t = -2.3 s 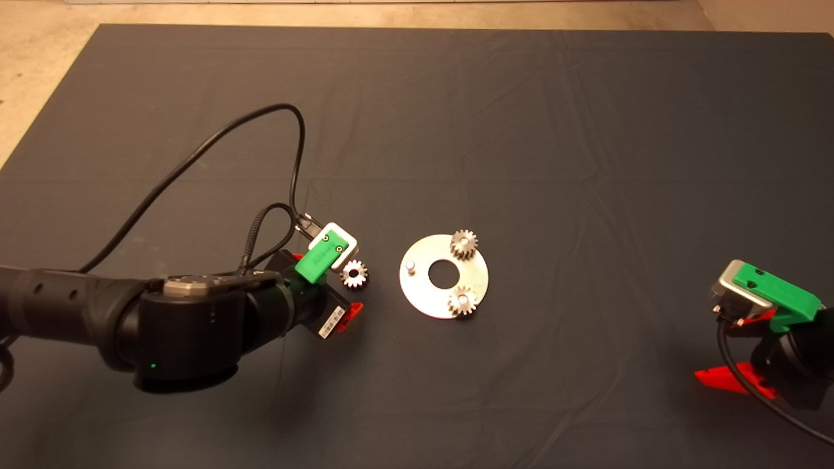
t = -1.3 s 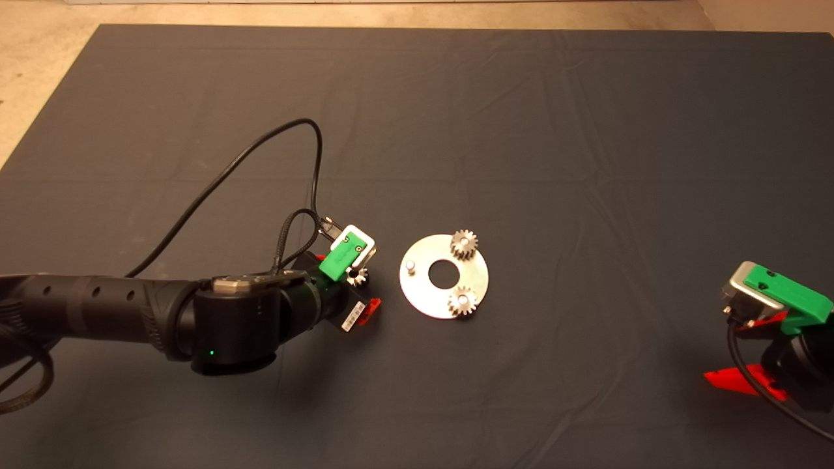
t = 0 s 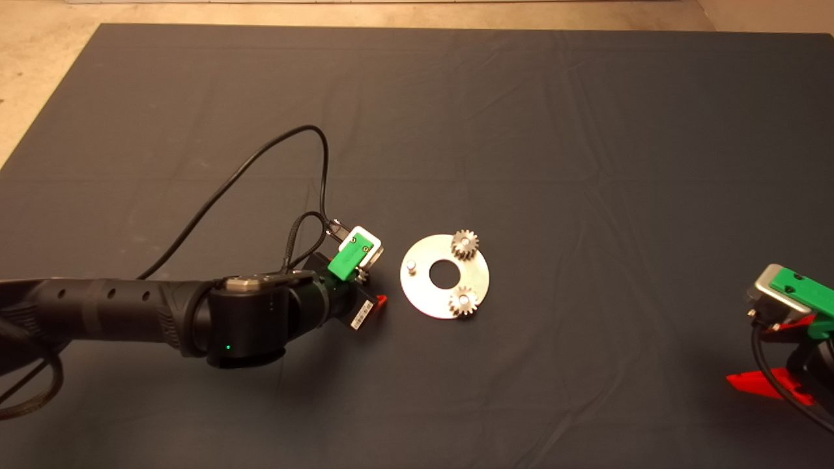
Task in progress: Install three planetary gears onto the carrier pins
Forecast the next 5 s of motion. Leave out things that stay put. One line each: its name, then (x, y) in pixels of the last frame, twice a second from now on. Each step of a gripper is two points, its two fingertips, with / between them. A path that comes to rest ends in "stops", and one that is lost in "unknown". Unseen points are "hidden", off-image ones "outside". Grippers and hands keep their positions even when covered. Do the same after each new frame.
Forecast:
small silver gear: (354, 274) (354, 274) (355, 274) (358, 275) (358, 275) (363, 281) (367, 287) (386, 279) (401, 272) (402, 269) (402, 262)
robot's left gripper: (345, 269)/(380, 295) (347, 271)/(376, 292) (349, 271)/(372, 288) (350, 272)/(367, 285) (350, 273)/(366, 284) (349, 276)/(361, 286) (361, 276)/(373, 287) (383, 278)/(395, 289) (389, 267)/(401, 278) stops

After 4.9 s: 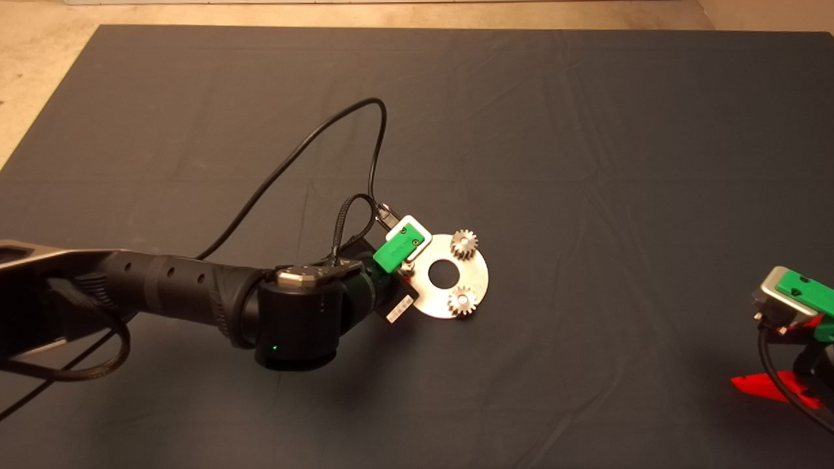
small silver gear: (403, 268) (400, 243) (401, 247) (403, 254) (404, 261) (405, 265) stops
robot's left gripper: (392, 262)/(403, 273) (391, 240)/(403, 251) (391, 237)/(402, 247) (395, 243)/(407, 254) (397, 255)/(409, 266) (398, 258)/(409, 269) (399, 260)/(411, 271) (399, 259)/(411, 269) (399, 264)/(410, 274) (402, 262)/(413, 272) (404, 258)/(415, 268)

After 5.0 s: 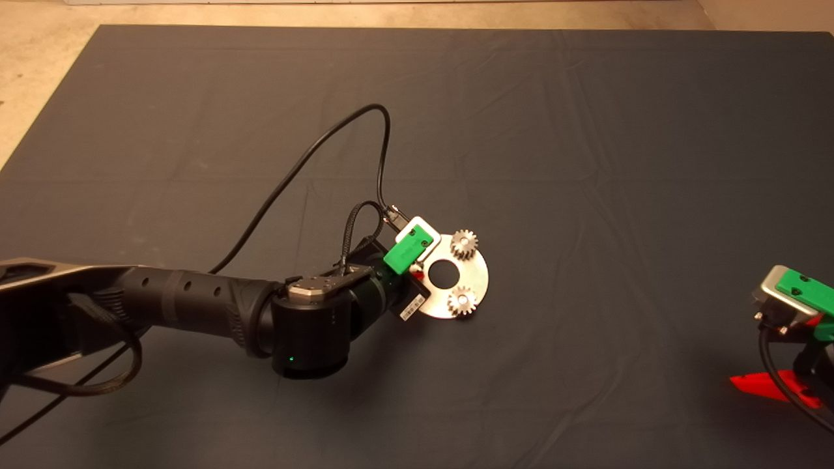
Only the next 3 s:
robot's left gripper: (404, 258)/(415, 268) (404, 258)/(415, 268) (404, 257)/(419, 270) (402, 253)/(421, 270) (404, 263)/(426, 285) (375, 333)/(398, 358) (325, 393)/(351, 417)
robot's right gripper: (738, 377)/(764, 338) (738, 377)/(764, 338) (738, 377)/(764, 338) (738, 377)/(764, 338) (735, 377)/(760, 337) (634, 374)/(651, 331) (547, 391)/(569, 345)

